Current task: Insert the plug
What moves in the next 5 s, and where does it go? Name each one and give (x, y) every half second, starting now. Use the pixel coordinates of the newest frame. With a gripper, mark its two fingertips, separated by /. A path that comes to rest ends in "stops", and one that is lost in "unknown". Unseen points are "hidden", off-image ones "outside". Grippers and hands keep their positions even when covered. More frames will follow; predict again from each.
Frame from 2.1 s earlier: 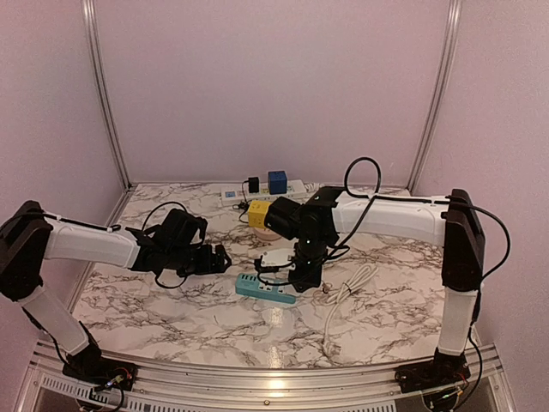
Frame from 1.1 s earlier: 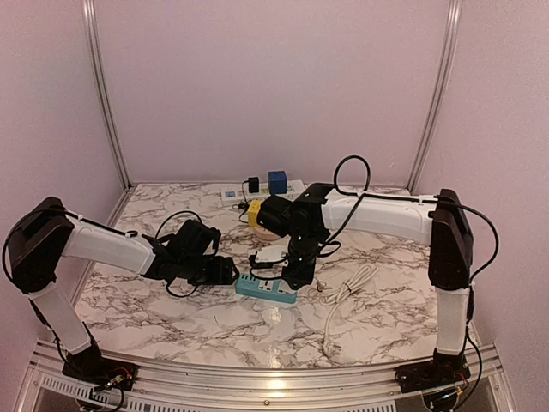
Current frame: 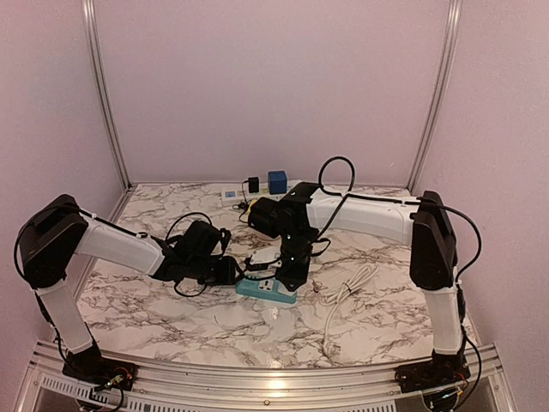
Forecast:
teal power strip: (266, 288) (266, 288) (267, 288) (267, 289) (268, 289) (270, 290) (276, 297) stops
white charger plug: (287, 287) (287, 286) (287, 286) (287, 286) (288, 286) (289, 287) (296, 294) stops
light blue charger plug: hidden hidden hidden hidden hidden (353, 213) (353, 213) hidden hidden (337, 205) (313, 210)
robot's left gripper: (234, 277)/(244, 276) (237, 277)/(244, 276) (236, 277)/(244, 276) (236, 277)/(244, 277) (236, 279)/(247, 278) (236, 279)/(247, 278) (241, 289)/(255, 287) (236, 282)/(256, 278) (230, 279)/(249, 275) (229, 277)/(249, 272) (231, 268)/(256, 261)
robot's right gripper: (292, 288)/(293, 282) (286, 290)/(288, 284) (286, 291)/(287, 284) (283, 294)/(285, 281) (273, 280)/(278, 261) (276, 245)/(284, 223) (342, 198)/(359, 187) (354, 221)/(367, 211) (346, 219)/(358, 211) (348, 222)/(354, 218) (303, 211)/(308, 201)

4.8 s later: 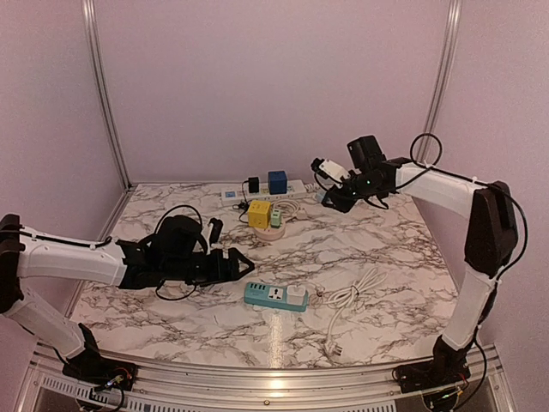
light blue charger plug: (324, 197) (288, 239) hidden hidden (262, 247) (257, 249) (254, 246) stops
robot's left gripper: (229, 273)/(254, 267) (238, 253)/(260, 247) (255, 254)/(271, 249) (266, 251)/(270, 250) (258, 248)/(261, 248) (252, 248)/(254, 252) (251, 245)/(252, 249) stops
robot's right gripper: (324, 204)/(330, 197) (291, 252)/(292, 236) (279, 261)/(280, 245) (274, 260)/(275, 243) (263, 262)/(269, 235) (270, 237)/(276, 222) (265, 242)/(267, 234) (263, 242)/(265, 233) (255, 258)/(257, 248) (255, 258)/(256, 250) (257, 251)/(257, 247)

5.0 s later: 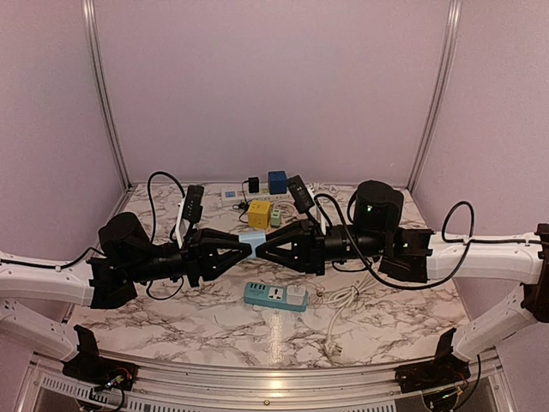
light blue charger plug: (252, 244) (256, 245) (262, 256) (271, 277) (275, 285) (277, 290) (274, 289) (274, 289) (275, 292) (277, 295) (277, 296)
robot's left gripper: (249, 242)/(250, 247) (236, 235)/(240, 256) (198, 231)/(218, 239) (183, 244)/(210, 243) (171, 246)/(197, 241) (170, 248)/(195, 243) (169, 247)/(194, 242) (166, 246)/(191, 239) (166, 247)/(190, 241) (165, 248)/(189, 241) (162, 248)/(186, 240)
robot's right gripper: (257, 251)/(257, 247) (259, 243)/(260, 237) (269, 258)/(271, 251) (274, 285)/(276, 278) (279, 291)/(280, 284) (278, 292)/(279, 285) (275, 292)/(276, 285) (275, 292)/(276, 285) (275, 295)/(276, 288) (278, 298)/(279, 291) (279, 303)/(280, 296)

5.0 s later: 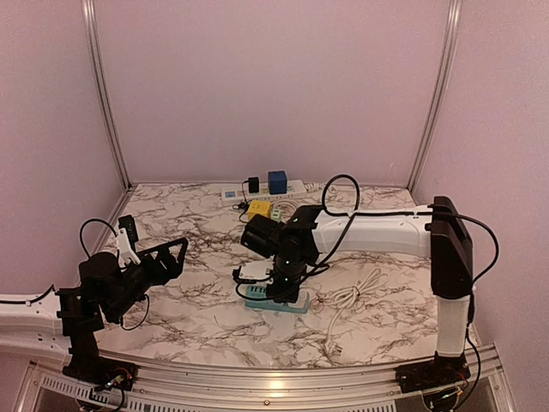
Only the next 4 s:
teal power strip: (277, 299) (276, 298) (280, 267) (276, 250) stops
white charger plug: (297, 298) (297, 296) (300, 263) hidden hidden hidden (293, 243) stops
light blue charger plug: (277, 296) (278, 294) hidden hidden hidden hidden (275, 242) stops
bundled white power cord: (352, 299) (352, 299) (353, 285) (344, 268) stops
robot's left gripper: (162, 248)/(186, 240) (160, 248)/(183, 240) (161, 251)/(184, 244) (159, 250)/(182, 242) (161, 252)/(185, 244) (162, 253)/(186, 245) (162, 223)/(191, 216) (149, 218)/(178, 217) (122, 219)/(150, 218)
robot's right gripper: (279, 303)/(280, 296) (279, 298)/(280, 292) (284, 268)/(284, 262) (280, 253)/(280, 246) (288, 264)/(285, 239) (282, 204)/(294, 167) (322, 224)/(350, 193) (393, 216)/(426, 201) (423, 211)/(455, 204)

